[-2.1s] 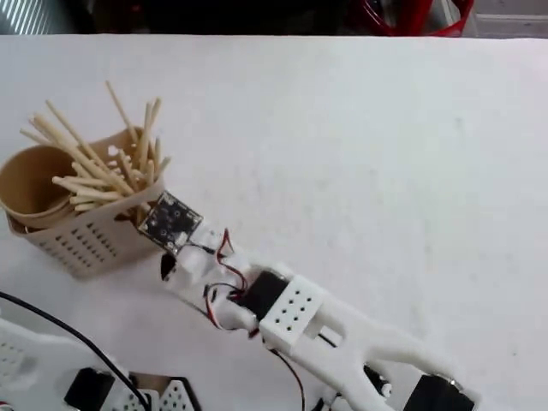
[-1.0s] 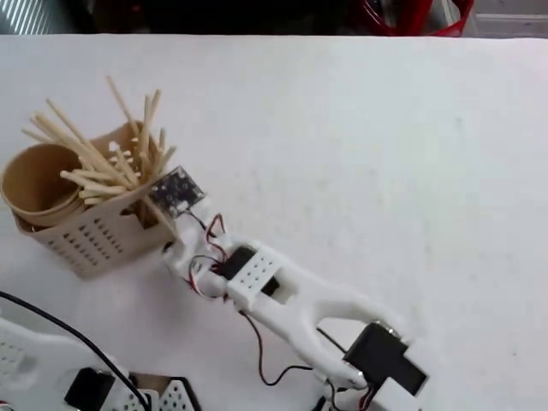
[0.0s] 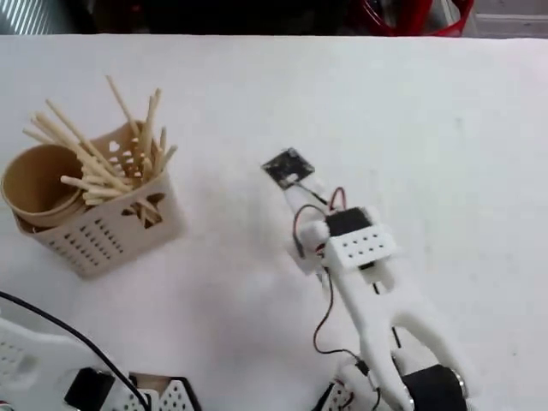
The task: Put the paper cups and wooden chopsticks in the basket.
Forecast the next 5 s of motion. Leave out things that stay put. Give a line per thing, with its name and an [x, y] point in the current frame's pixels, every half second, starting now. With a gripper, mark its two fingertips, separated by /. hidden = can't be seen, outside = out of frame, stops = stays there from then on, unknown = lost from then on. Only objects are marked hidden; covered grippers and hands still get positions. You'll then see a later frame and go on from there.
wooden chopstick: hidden hidden hidden hidden hidden [315, 235] [316, 237] [318, 236] [326, 226] [326, 180] [238, 86]
right gripper: [305, 237]/[311, 233] [308, 243]/[321, 237] [297, 232]/[314, 223] [284, 215]/[303, 205] [285, 207]/[304, 199] [289, 207]/[306, 200] [299, 219]/[312, 213] [309, 227]/[318, 222] [320, 221]/[328, 217] [322, 180]/[329, 177] [232, 84]/[244, 81]

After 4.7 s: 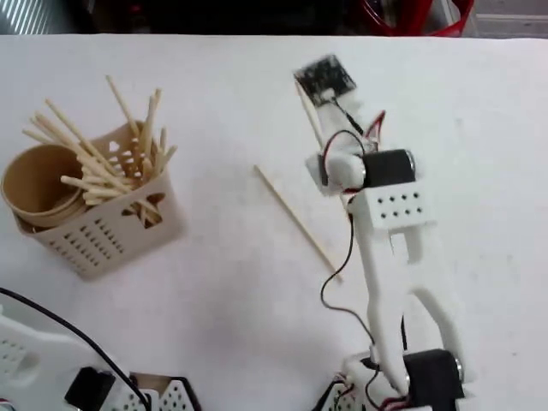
wooden chopstick: [298, 223] hidden hidden hidden hidden hidden hidden [289, 208] [245, 128] [185, 62] [89, 50]
wooden chopstick: [324, 152] [181, 41] hidden hidden hidden [149, 156] [149, 156] [149, 156] [149, 156] [149, 156] hidden
right gripper: [320, 154]/[328, 152] [174, 37]/[188, 33] [152, 47]/[174, 37] [130, 57]/[161, 41] [135, 88]/[170, 65] [190, 148]/[220, 122] [265, 194]/[286, 183] [275, 195]/[291, 189] [234, 122]/[250, 117] [176, 58]/[192, 54] [76, 38]/[93, 34]

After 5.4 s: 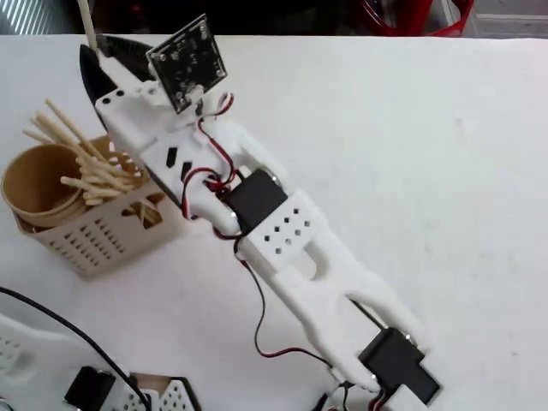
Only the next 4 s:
wooden chopstick: [94, 51] [137, 130] [142, 141] [146, 151] [150, 159] stops
left gripper: outside outside outside outside [43, 263]/[92, 259] [93, 253]/[125, 251] [147, 270]/[159, 271] [158, 272]/[167, 275] [158, 272]/[167, 275]
right gripper: [83, 45]/[99, 38] [86, 56]/[107, 40] [191, 128]/[208, 117] [296, 201]/[309, 194] [380, 261]/[391, 257] [384, 266]/[394, 263] [379, 277]/[389, 275] [379, 277]/[389, 274] [378, 286]/[388, 283]

